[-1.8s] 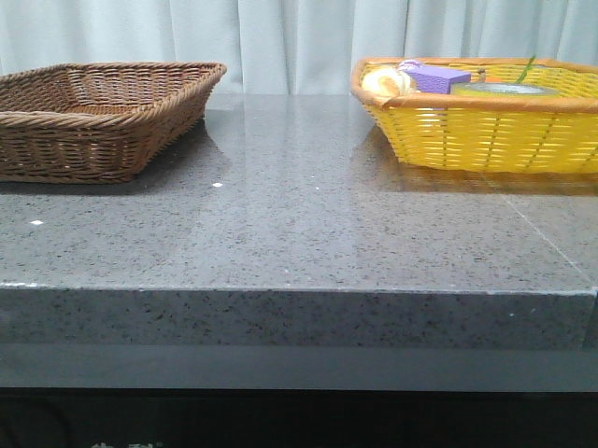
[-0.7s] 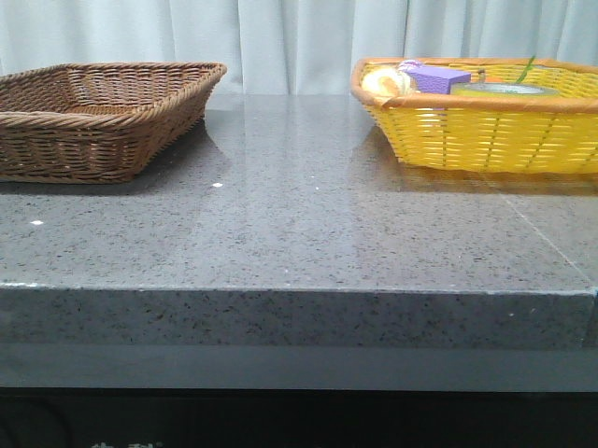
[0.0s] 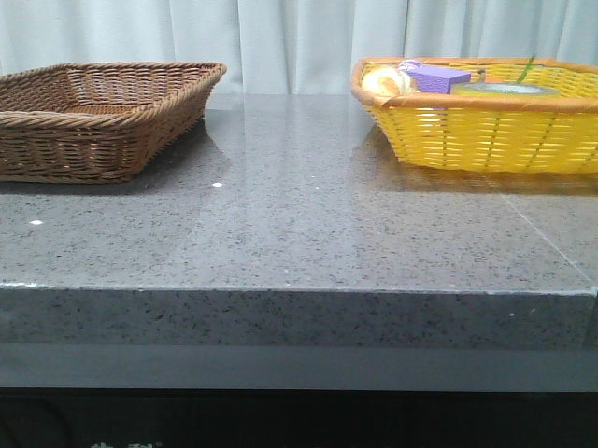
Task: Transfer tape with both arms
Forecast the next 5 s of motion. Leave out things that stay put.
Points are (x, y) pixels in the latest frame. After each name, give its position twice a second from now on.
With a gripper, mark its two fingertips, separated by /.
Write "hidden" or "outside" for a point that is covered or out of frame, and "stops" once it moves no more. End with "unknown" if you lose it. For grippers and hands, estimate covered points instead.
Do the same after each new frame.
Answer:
yellow tape roll: (505, 108) (505, 108) (505, 108) (505, 108) (505, 108) (505, 108) (502, 108) (510, 69) (439, 25) (273, 98) (266, 137)
robot's right gripper: outside outside outside outside (551, 33)/outside (532, 81)/(592, 93) (548, 103)/(579, 110) (569, 79)/(594, 83) outside (303, 98)/(329, 100) (289, 152)/(317, 152)

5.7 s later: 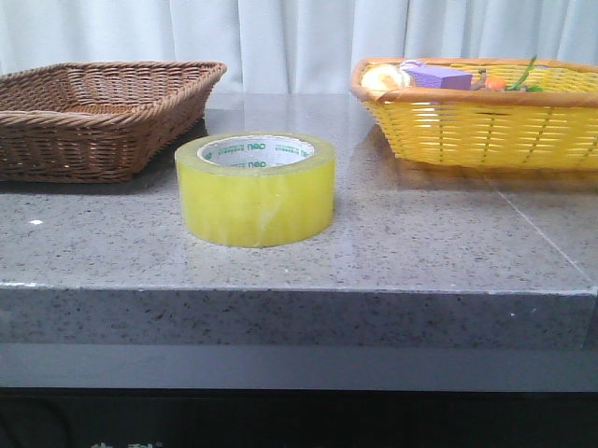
yellow tape roll: (256, 189) (256, 189) (256, 189) (256, 189) (256, 189) (256, 189) (261, 187) (267, 185) hidden hidden (48, 76)
robot's left gripper: outside outside outside outside (90, 108)/(176, 86) (174, 189)/(255, 170) (198, 203)/(260, 187) (221, 186)/(239, 181) (182, 10)/(199, 1) outside (13, 84)/(29, 85)

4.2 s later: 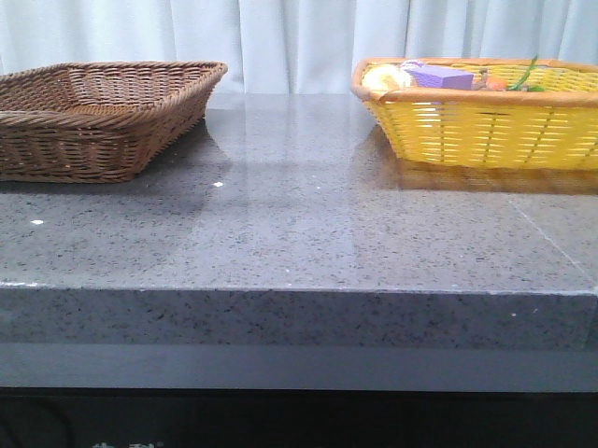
yellow tape roll: hidden (48, 71) (50, 85) (54, 106) (56, 119) stops
robot's left gripper: outside outside/(2, 18) (12, 92)/(39, 93) outside outside outside outside outside outside outside outside

